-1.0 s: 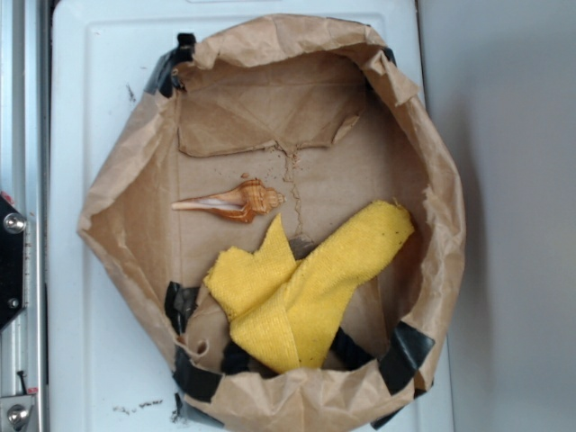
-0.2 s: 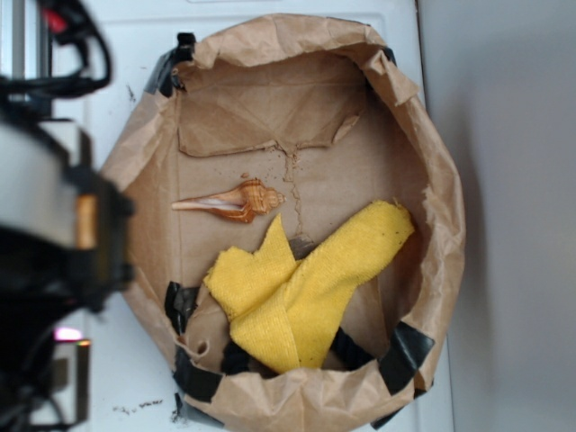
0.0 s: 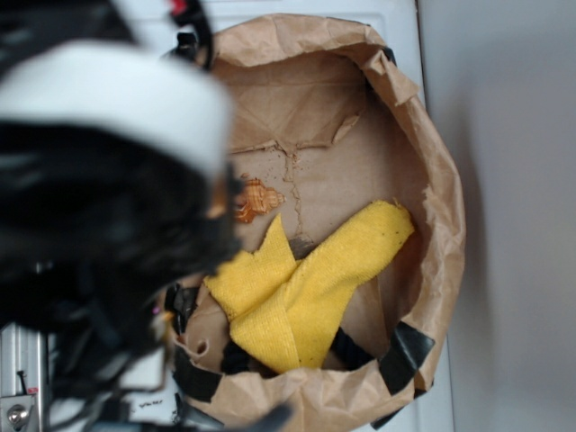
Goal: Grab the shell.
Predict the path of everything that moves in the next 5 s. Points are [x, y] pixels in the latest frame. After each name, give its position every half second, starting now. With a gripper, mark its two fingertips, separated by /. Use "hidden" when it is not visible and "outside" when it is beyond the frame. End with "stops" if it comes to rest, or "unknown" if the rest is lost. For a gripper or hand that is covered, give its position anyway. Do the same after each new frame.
yellow cloth: [301, 283] [301, 283] [301, 283] [301, 283] [301, 283] [301, 283] [301, 283] [301, 283] [301, 283] [307, 285] [313, 286]
black robot gripper: [148, 144]/[148, 347] [238, 125]/[237, 286] [261, 126]/[257, 270] [275, 134]/[269, 264] [308, 138]/[296, 244] [320, 132]/[302, 228] [287, 124]/[270, 228] [243, 129]/[230, 234] [200, 135]/[191, 241] [223, 149]/[216, 237] [246, 164]/[242, 234]

